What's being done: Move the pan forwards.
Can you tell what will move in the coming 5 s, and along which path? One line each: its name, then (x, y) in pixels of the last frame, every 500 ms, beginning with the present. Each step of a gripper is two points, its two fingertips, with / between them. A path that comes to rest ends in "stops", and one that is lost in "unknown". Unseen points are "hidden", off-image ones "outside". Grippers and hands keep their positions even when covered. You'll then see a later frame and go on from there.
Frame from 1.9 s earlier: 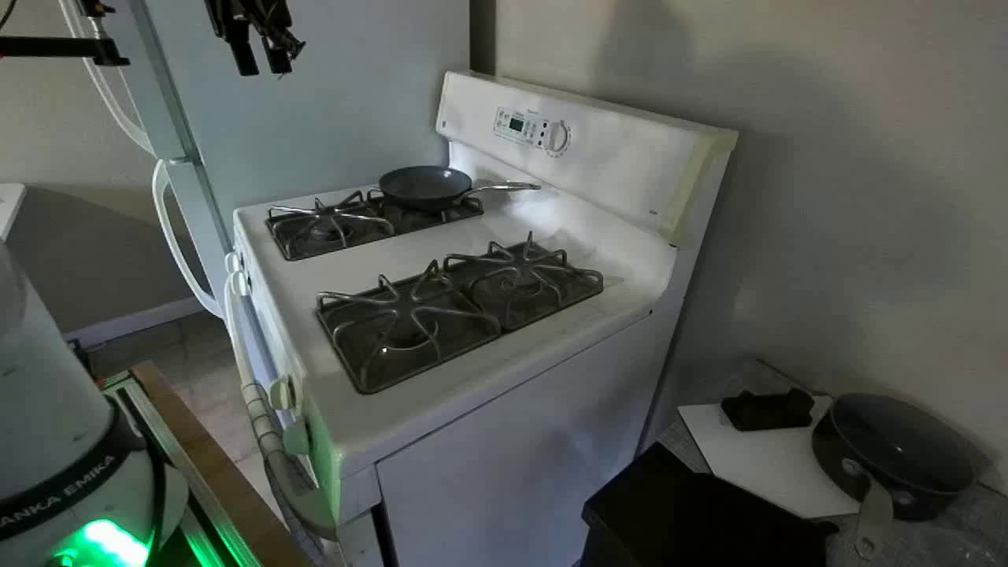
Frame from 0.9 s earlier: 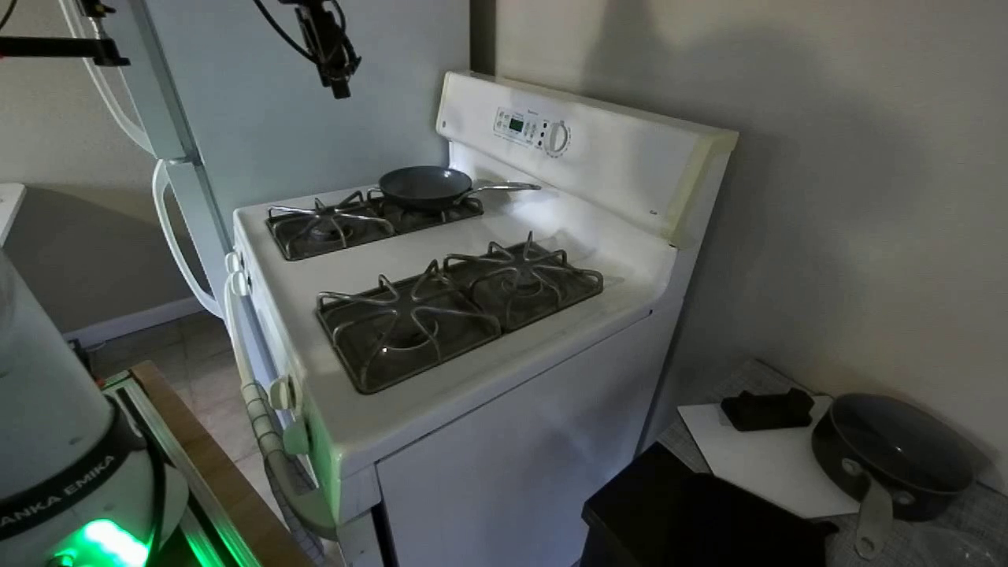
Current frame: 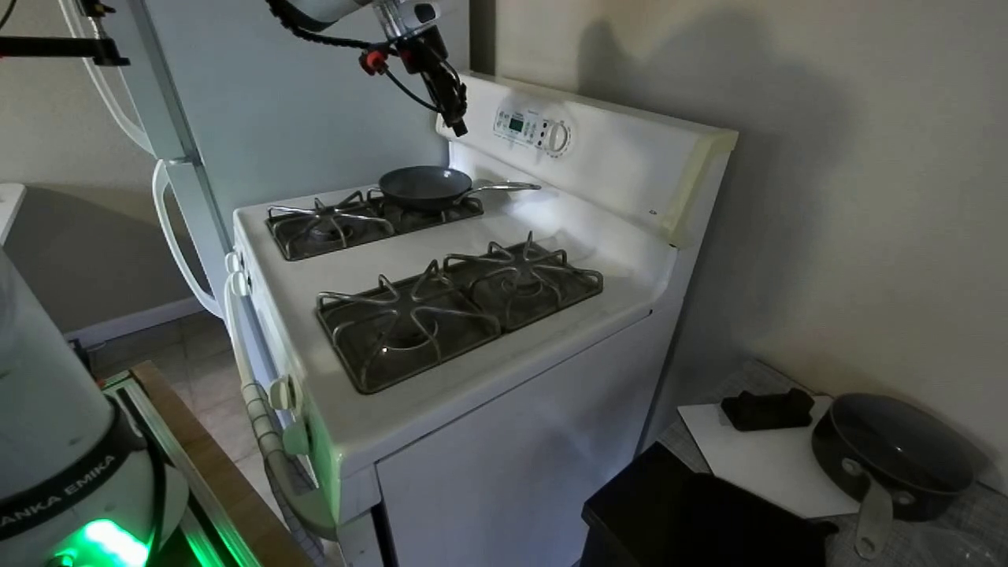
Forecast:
black frying pan with metal handle: (436, 187) (436, 187) (436, 187) (436, 187) (436, 187) (436, 187) (436, 187) (431, 188) (425, 189) (417, 189) (409, 189)
gripper: (464, 135)/(454, 127) (475, 141)/(465, 134) (480, 170)/(475, 164) (480, 182)/(477, 174) (484, 189)/(482, 180) (483, 195)/(484, 188) (483, 196)/(484, 192) (484, 194)/(485, 192) (485, 196)/(486, 194) (475, 198)/(476, 196) (468, 196)/(470, 195)

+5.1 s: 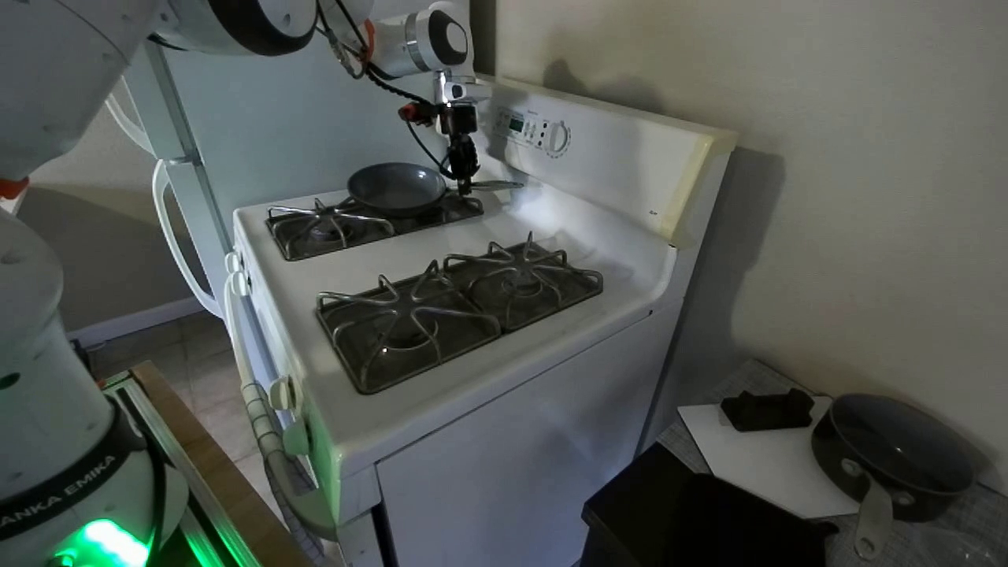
black frying pan with metal handle: (408, 189) (403, 190) (397, 190) (392, 191) (385, 192) (378, 193) (371, 195) (363, 195) (356, 195) (350, 195) (345, 195)
gripper: (467, 195)/(469, 195) (461, 195)/(463, 194) (458, 192)/(460, 192) (451, 190)/(453, 189) (447, 188)/(448, 188) (440, 188)/(441, 188) (433, 188)/(434, 188) (427, 190)/(428, 190) (421, 189)/(421, 189) (416, 190)/(417, 189) (411, 191)/(412, 191)

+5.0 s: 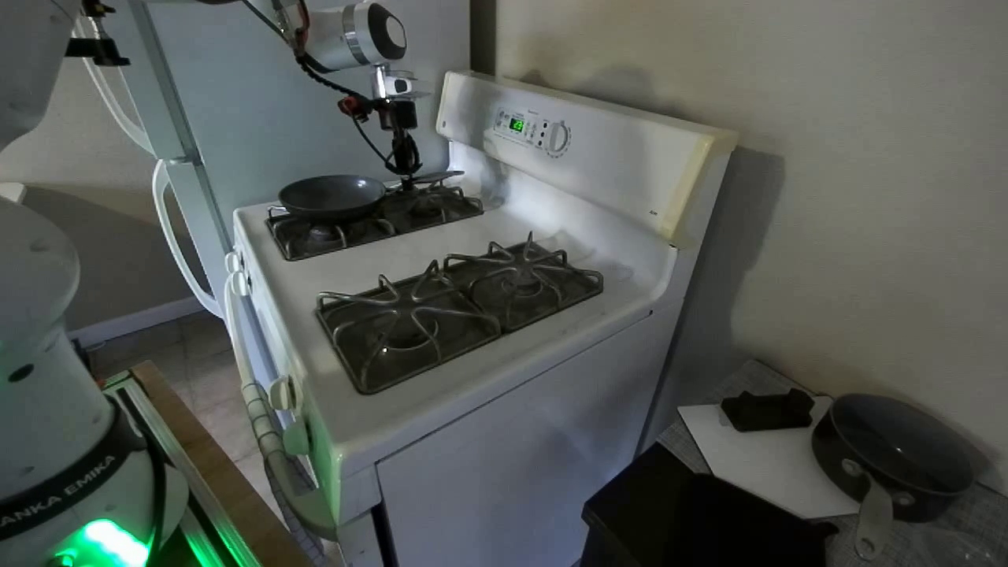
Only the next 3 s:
gripper: (411, 191)/(412, 191) (409, 191)/(410, 191) (407, 192)/(407, 191) (405, 192)/(406, 192) (399, 191)/(402, 190) (405, 159)/(405, 156) (405, 118)/(403, 115)

